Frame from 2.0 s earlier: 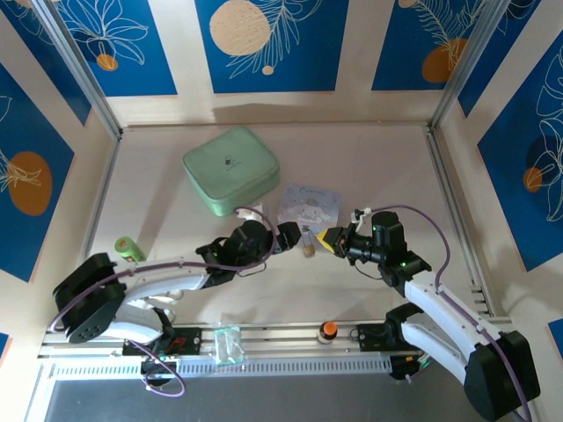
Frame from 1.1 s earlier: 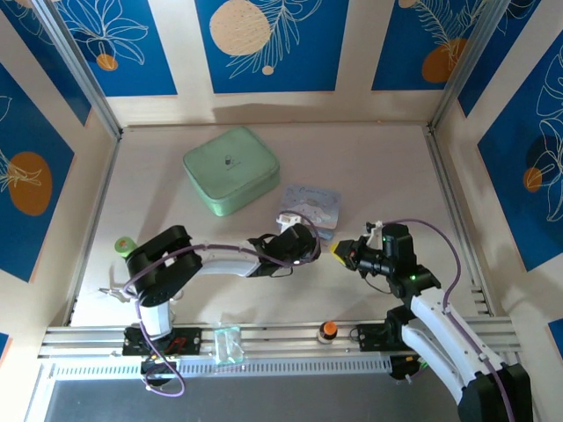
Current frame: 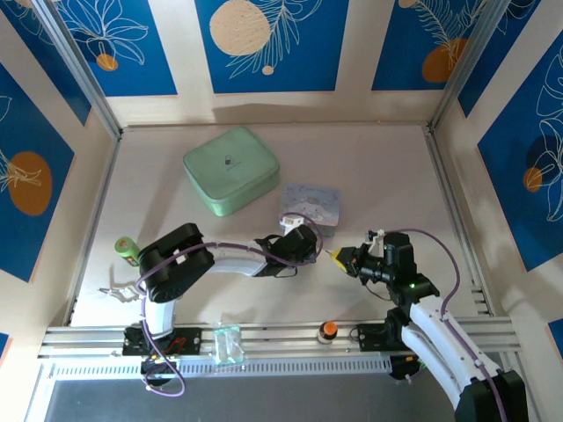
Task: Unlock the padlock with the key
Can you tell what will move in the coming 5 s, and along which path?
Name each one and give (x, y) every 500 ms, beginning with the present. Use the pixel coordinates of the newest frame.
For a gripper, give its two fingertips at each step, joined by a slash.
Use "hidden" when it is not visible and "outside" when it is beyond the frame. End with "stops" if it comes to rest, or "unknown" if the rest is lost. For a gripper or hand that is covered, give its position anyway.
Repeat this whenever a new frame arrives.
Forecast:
small silver key: (330, 253) (328, 251) (326, 244) stops
robot's left gripper: (308, 248)/(311, 248) (307, 244)/(309, 243) (314, 239)/(314, 237) stops
robot's right gripper: (334, 255)/(334, 255) (332, 251)/(332, 251) (330, 244)/(330, 244) stops

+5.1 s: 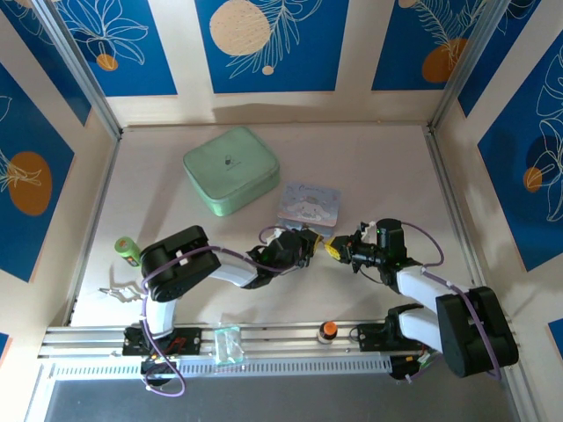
robot's left gripper: (318, 238)/(318, 236) (317, 237)/(317, 235) (319, 236)/(319, 233) (318, 237)/(319, 235) (319, 236)/(319, 234) (318, 235)/(319, 233) (319, 235)/(320, 233) (319, 231)/(320, 229) (322, 228)/(323, 227) (324, 228)/(325, 226) (326, 231)/(327, 229)
robot's right gripper: (326, 245)/(326, 245) (325, 244)/(325, 244) (327, 242)/(327, 242) (328, 242)/(328, 242) (328, 242)/(328, 242) (327, 241)/(327, 241) (329, 240)/(329, 240) (328, 236)/(328, 236) (329, 234)/(329, 234) (332, 234)/(332, 234) (334, 237)/(334, 237)

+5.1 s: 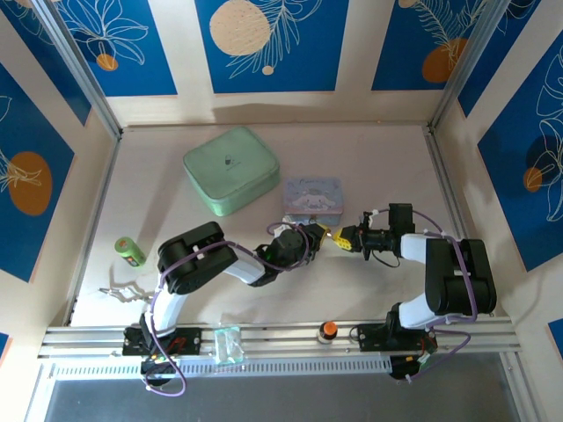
small brass padlock: (325, 231) (324, 231) (323, 230) (322, 230) (323, 230) (324, 231) (327, 238) (326, 243) hidden hidden hidden
small silver key: (332, 236) (330, 235) (328, 234) (328, 234) (330, 233) (331, 232) (336, 239) (334, 246) (334, 254) (330, 255) (326, 256)
robot's left gripper: (326, 232)/(326, 230) (324, 232)/(325, 230) (323, 231)/(324, 229) (321, 230)/(322, 228) (324, 231)/(324, 230) (324, 233)/(324, 231) (328, 239)/(328, 237) (327, 242)/(327, 240) (329, 251)/(333, 239) (325, 254)/(328, 246) (323, 250)/(323, 250)
robot's right gripper: (333, 237)/(333, 237) (332, 237)/(332, 237) (330, 236)/(330, 236) (329, 234)/(329, 234) (333, 232)/(333, 232) (333, 232)/(333, 232) (338, 238)/(338, 238) (336, 246)/(336, 246) (333, 252)/(333, 252) (333, 256)/(333, 256) (330, 255)/(331, 256)

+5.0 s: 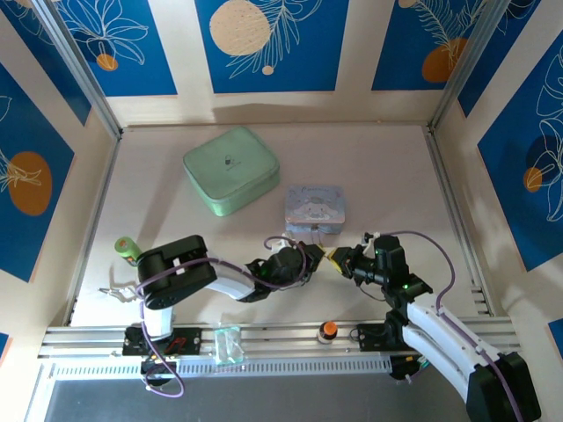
small silver key: (326, 256) (325, 238) (318, 230) (309, 229) (307, 229) (306, 229) (308, 229) (316, 231) (324, 236) (331, 242) (338, 248)
robot's left gripper: (323, 250)/(323, 250) (314, 227)/(314, 227) (313, 217)/(313, 217) (306, 214)/(306, 214) (306, 213)/(306, 213) (305, 213)/(305, 213) (304, 216)/(304, 215) (287, 223)/(301, 218) (300, 237)/(317, 236) (308, 244)/(325, 245) (309, 246)/(321, 246)
robot's right gripper: (330, 255)/(331, 257) (327, 231)/(330, 242) (319, 222)/(320, 224) (310, 228)/(310, 228) (310, 226)/(310, 226) (307, 226)/(307, 226) (310, 228)/(310, 228) (319, 230)/(319, 230) (334, 241)/(334, 241) (342, 245)/(342, 245) (343, 249)/(343, 249)

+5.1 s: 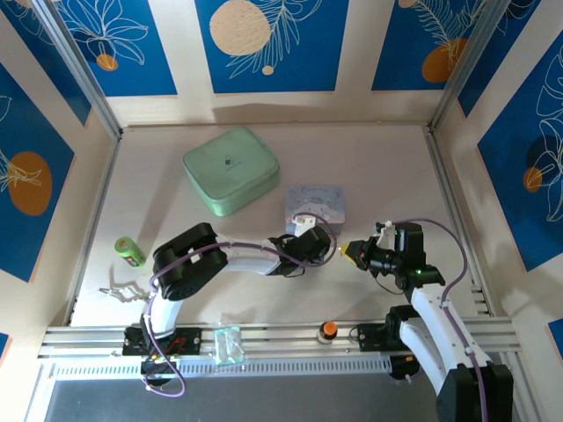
small brass padlock: hidden hidden (321, 248) (321, 248) hidden hidden hidden hidden (330, 242) (334, 240) (334, 239)
robot's left gripper: (309, 246)/(319, 246) (314, 245)/(320, 244) (317, 243)/(322, 242) (316, 241)/(322, 238) (316, 239)/(330, 236) (311, 246)/(324, 245) (313, 246)/(321, 245) (317, 246)/(324, 243) (325, 242)/(331, 238) (330, 239)/(335, 234) (331, 238)/(336, 233)

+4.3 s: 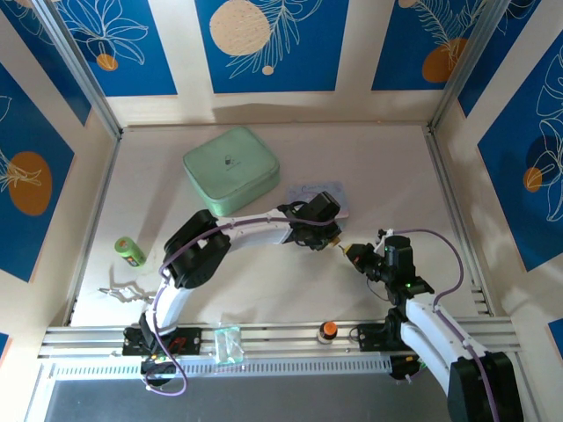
robot's right gripper: (347, 249)/(347, 249) (349, 246)/(349, 246) (349, 245)/(349, 245) (349, 246)/(349, 246) (350, 244)/(350, 244) (349, 244)/(349, 244) (350, 245)/(350, 245) (351, 244)/(351, 244) (351, 245)/(351, 245) (352, 243)/(352, 243) (353, 239)/(353, 239)

